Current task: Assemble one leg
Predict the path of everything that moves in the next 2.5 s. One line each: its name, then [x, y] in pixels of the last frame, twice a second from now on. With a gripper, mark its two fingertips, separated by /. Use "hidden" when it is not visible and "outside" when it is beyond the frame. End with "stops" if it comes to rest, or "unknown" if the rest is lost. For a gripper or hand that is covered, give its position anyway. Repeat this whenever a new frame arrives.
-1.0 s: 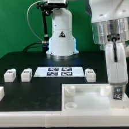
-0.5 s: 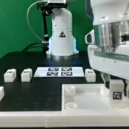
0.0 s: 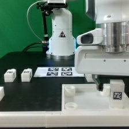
gripper: [103, 91]/outside [107, 91]/[124, 92] [113, 90]/[122, 93] [118, 90]/[118, 94] [117, 89]/[117, 93] [120, 80]/[122, 89]

